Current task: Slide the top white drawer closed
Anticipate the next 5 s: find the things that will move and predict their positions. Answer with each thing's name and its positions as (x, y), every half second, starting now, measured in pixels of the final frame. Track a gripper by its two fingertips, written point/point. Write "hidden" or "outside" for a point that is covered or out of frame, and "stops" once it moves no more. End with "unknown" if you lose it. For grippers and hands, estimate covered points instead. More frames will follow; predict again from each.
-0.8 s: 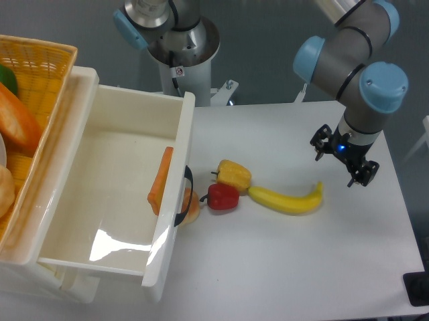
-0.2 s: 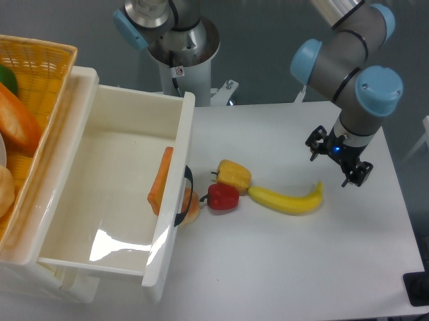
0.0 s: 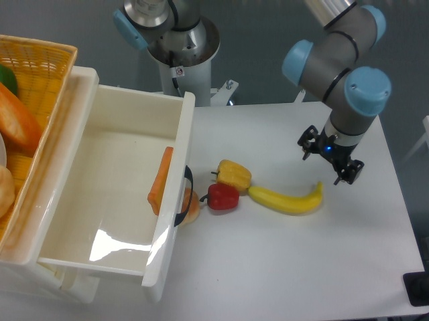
white drawer with black handle: (119, 187) (119, 187) (119, 187) (119, 187) (116, 187) (112, 186) (97, 185) (77, 183) (61, 181) (46, 179) (36, 178)
orange food slice: (161, 181) (161, 181) (161, 181) (161, 181) (158, 180) (154, 178) (138, 174) (113, 172) (92, 178) (74, 183) hidden
gripper: (338, 181)/(309, 158) (335, 202)/(297, 191) (278, 219)/(263, 217) (225, 201)/(220, 200) (205, 202)/(200, 200) (195, 201)/(190, 199) (177, 198)/(172, 195) (157, 194)/(152, 192) (140, 193)/(134, 190) (126, 192)/(120, 190) (117, 192)/(111, 189)

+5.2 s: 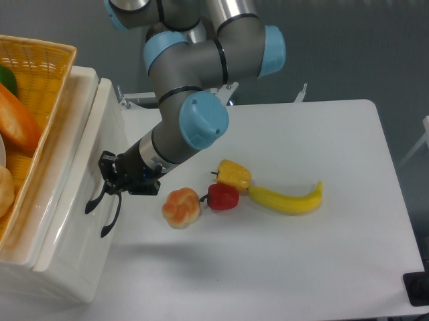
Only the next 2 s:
gripper: (113, 191)/(108, 188) (110, 193)/(103, 188) (187, 209)/(148, 192) (290, 212)/(248, 202) (364, 196)/(324, 180)

